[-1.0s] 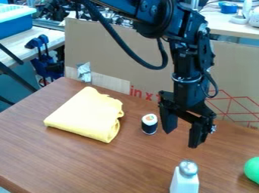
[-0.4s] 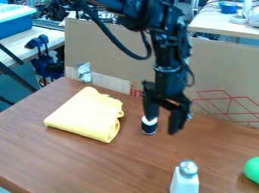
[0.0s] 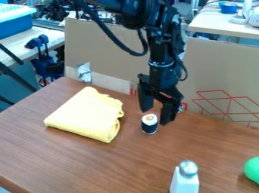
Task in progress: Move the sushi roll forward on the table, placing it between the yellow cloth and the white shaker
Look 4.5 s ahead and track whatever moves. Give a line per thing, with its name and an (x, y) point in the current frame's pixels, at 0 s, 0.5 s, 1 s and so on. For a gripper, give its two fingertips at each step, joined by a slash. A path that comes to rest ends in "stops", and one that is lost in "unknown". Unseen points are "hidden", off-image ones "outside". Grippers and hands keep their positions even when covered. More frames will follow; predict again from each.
sushi roll: (149, 124) (149, 124) (149, 124) (149, 124) (150, 127) (151, 132) (153, 136) (139, 157) (136, 156) (136, 157)
black robot gripper: (146, 110)/(164, 123) (138, 111)/(155, 123) (140, 115)/(158, 126) (142, 116)/(159, 127) (144, 123)/(160, 132) (146, 130)/(160, 137) (147, 138)/(160, 143) (133, 159)/(147, 164) (130, 159)/(146, 164) (132, 143)/(150, 156)

